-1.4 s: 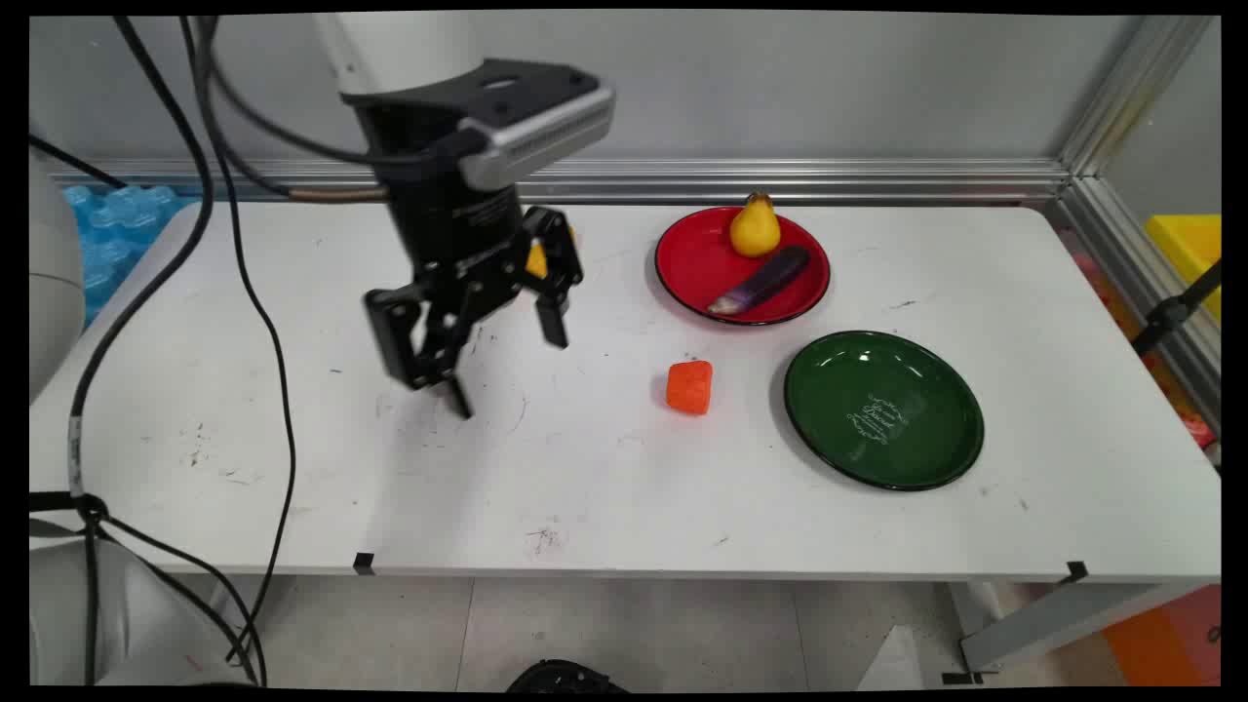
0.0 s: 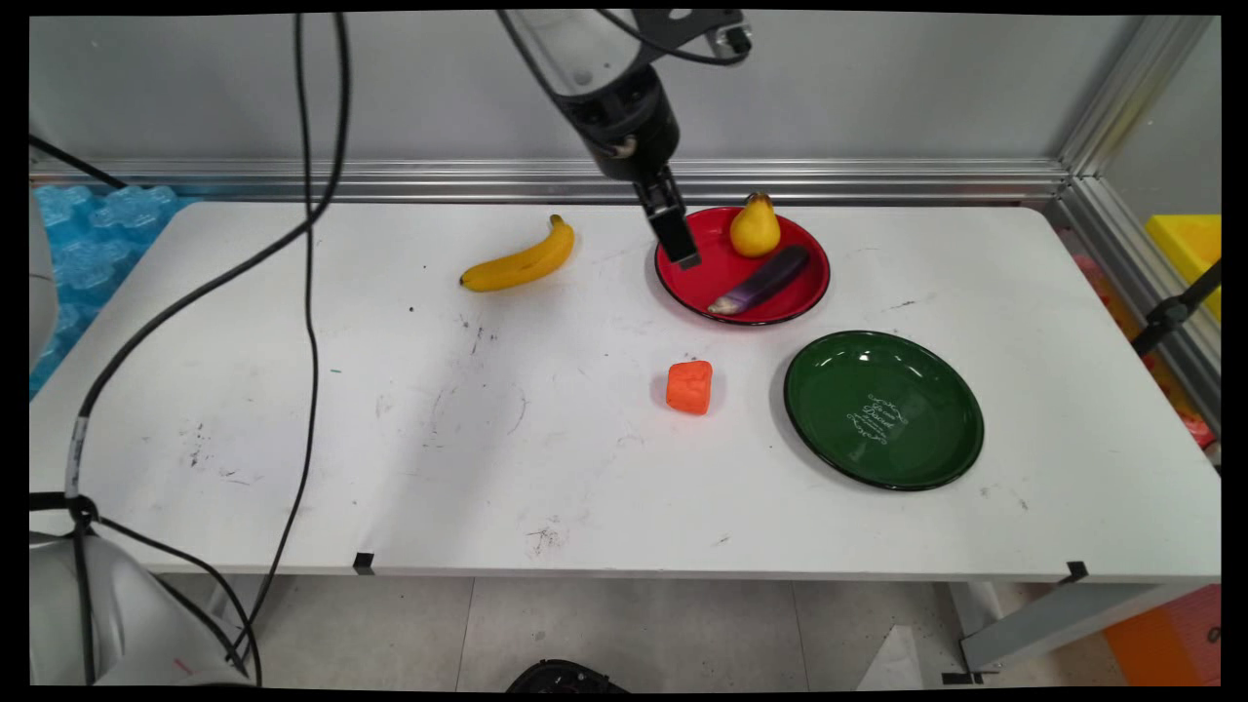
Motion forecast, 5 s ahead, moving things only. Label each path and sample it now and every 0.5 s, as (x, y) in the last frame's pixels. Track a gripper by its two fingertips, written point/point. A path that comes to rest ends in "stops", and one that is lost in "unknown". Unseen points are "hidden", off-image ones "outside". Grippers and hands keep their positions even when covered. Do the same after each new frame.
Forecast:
purple eggplant: (762, 281) (762, 281) (762, 281) (762, 281) (762, 281) (760, 275) (750, 249) (746, 234) (742, 267) (721, 322) (699, 381)
black robot gripper: (688, 263)/(665, 226) (740, 242)/(712, 210) (778, 253)/(749, 224) (790, 271)/(757, 241) (801, 289)/(764, 257) (782, 273)/(764, 257) (776, 245)/(758, 230) (771, 231)/(756, 215) (750, 266)/(743, 247) (721, 327)/(721, 305) (692, 393)/(698, 366)

